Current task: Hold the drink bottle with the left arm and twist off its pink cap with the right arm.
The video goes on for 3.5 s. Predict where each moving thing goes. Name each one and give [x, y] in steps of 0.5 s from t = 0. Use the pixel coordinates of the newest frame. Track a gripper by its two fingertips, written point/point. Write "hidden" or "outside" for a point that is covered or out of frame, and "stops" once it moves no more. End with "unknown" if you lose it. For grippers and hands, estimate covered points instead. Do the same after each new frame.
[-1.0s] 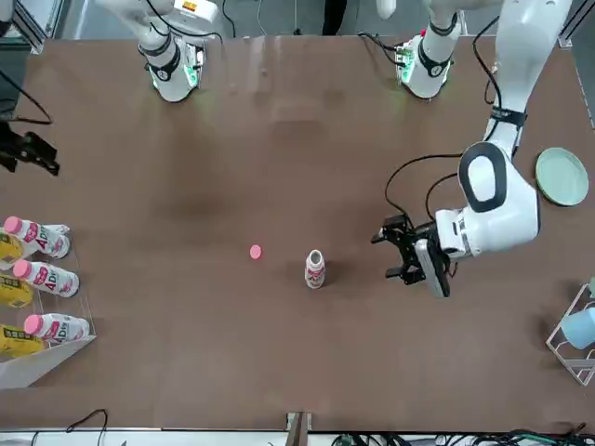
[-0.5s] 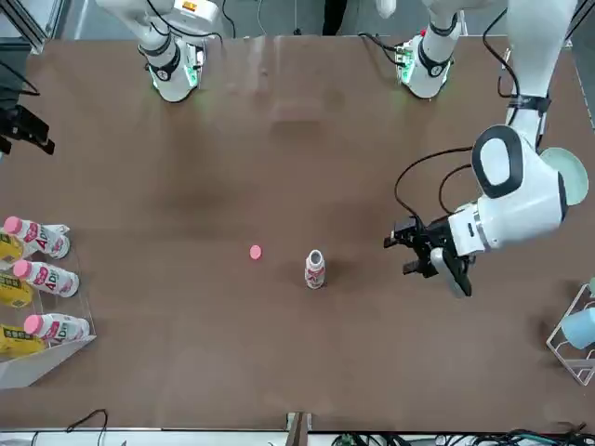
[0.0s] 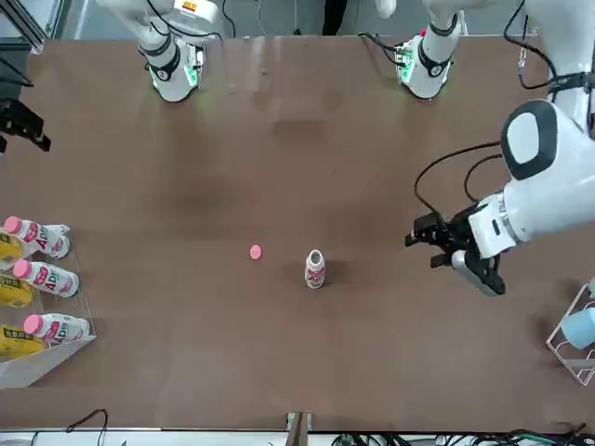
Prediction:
left gripper: [47, 151]/[2, 152] [54, 151]/[10, 154] [55, 152]/[10, 156] [53, 153]/[7, 157] [50, 158]/[4, 162] stops
right gripper: [406, 242]/[431, 264] [427, 245]/[458, 258] [461, 246]/[497, 254] [500, 232]/[540, 233] [518, 222]/[560, 221] [529, 215]/[571, 214] stops

